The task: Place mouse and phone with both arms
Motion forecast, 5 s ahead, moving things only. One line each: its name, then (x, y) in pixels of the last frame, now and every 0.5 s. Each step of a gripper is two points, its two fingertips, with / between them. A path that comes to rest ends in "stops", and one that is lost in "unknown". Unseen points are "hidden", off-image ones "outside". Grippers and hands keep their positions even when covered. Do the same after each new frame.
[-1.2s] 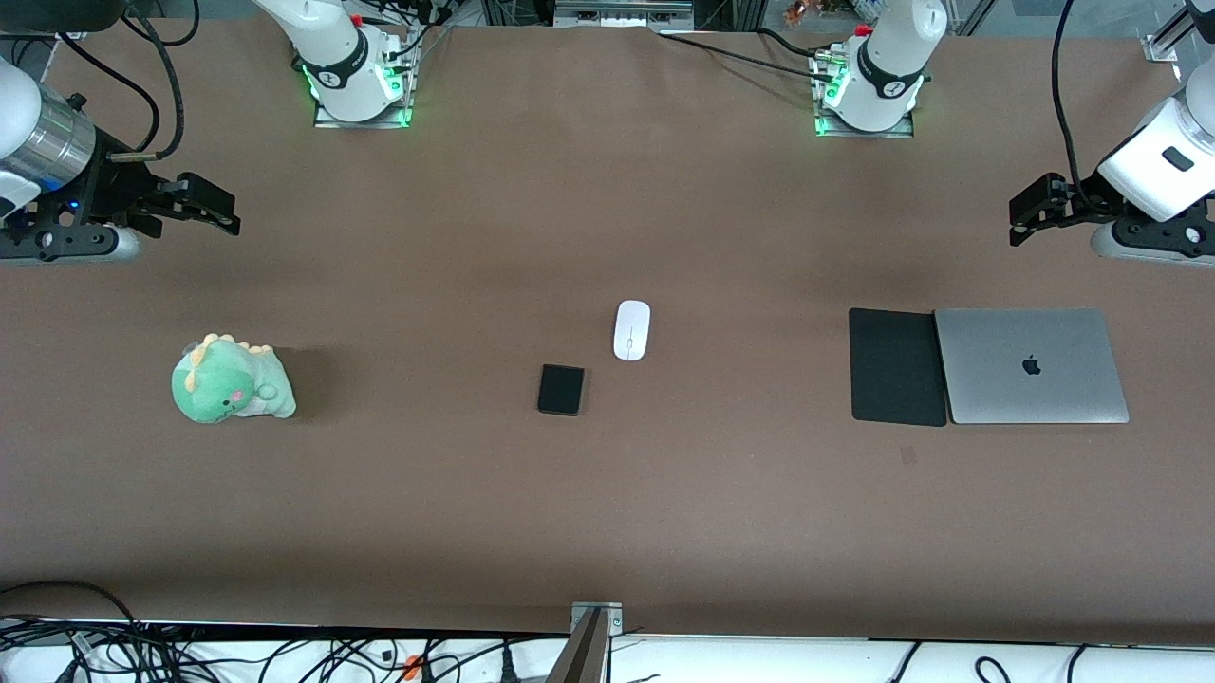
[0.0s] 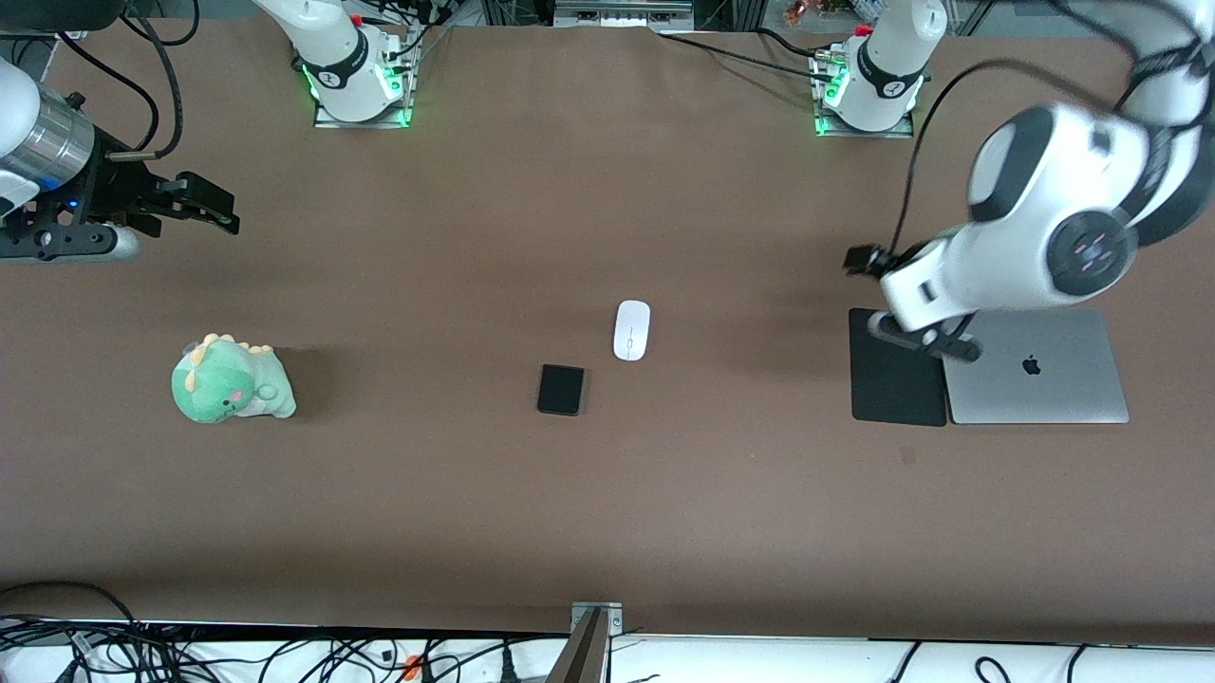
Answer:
white computer mouse: (632, 330) (632, 330) (632, 330) (632, 330) (634, 330) hidden hidden (920, 364) (908, 368) stops
robot's left gripper: (853, 268)/(911, 287) (719, 318)/(768, 344) (626, 317)/(673, 332) (604, 318)/(650, 332) (613, 325)/(645, 335) (702, 335)/(737, 337) (869, 360)/(907, 360) (902, 369)/(936, 371) (889, 368)/(932, 371) (923, 360)/(983, 364) (1038, 331)/(1120, 329)
robot's right gripper: (163, 230)/(234, 228) (150, 229)/(222, 228) (140, 229)/(211, 229) (142, 232)/(214, 227) (164, 236)/(236, 229) (192, 246)/(262, 237) (304, 290)/(368, 289) (461, 342)/(515, 345) (526, 361)/(575, 365) (534, 387)/(584, 391) (535, 392)/(585, 395)

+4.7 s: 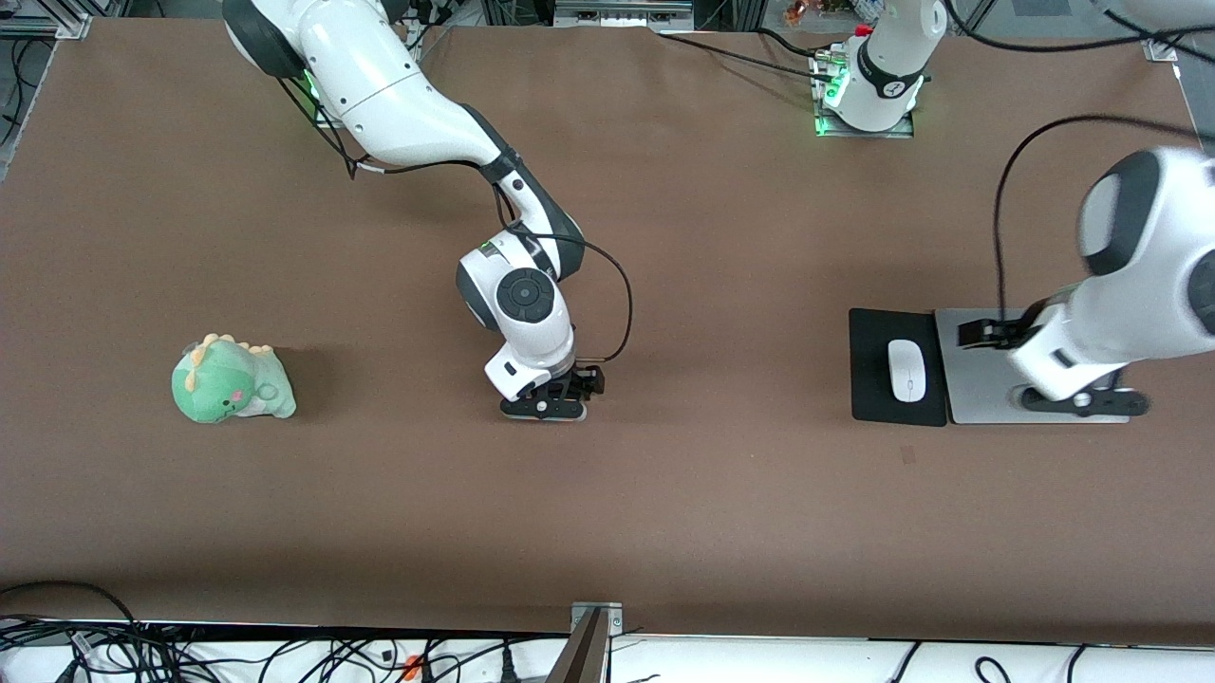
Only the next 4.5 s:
small black phone: (560, 389) (560, 389) (560, 389) (489, 406) (417, 397) (380, 383) (361, 376) stops
robot's left gripper: (966, 341)/(1035, 344) (1066, 320)/(1152, 316) (1050, 302)/(1138, 302) (1051, 287)/(1137, 287) (1045, 246)/(1129, 247) stops
robot's right gripper: (536, 392)/(585, 395) (535, 392)/(584, 395) (539, 393)/(579, 395) (474, 406)/(516, 407) (370, 392)/(414, 389) (340, 383)/(381, 377) (334, 381)/(380, 374) (317, 379)/(370, 376) (260, 302)/(324, 300) (198, 231)/(268, 230)

